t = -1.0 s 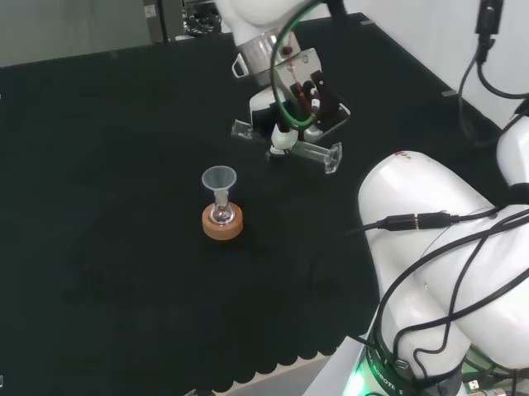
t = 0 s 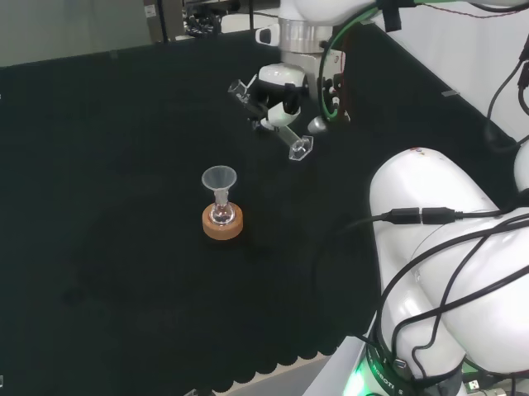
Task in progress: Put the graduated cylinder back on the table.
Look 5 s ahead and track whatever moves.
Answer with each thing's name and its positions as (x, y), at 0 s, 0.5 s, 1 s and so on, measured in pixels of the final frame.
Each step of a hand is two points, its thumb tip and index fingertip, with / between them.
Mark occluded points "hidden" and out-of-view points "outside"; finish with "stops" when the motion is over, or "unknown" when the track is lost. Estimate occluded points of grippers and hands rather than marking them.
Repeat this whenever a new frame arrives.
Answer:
clear graduated cylinder: (270, 120) (268, 112) (265, 105) (263, 98) (261, 102) (261, 106) stops
robot hand: (255, 125)/(247, 101) (254, 117)/(248, 96) (253, 109)/(248, 90) (252, 101)/(249, 85) (251, 104)/(248, 89) (251, 108)/(248, 92) (251, 110)/(248, 95) (254, 110)/(248, 95) (261, 103)/(254, 83) (267, 87)/(263, 61) (271, 78)/(268, 48)

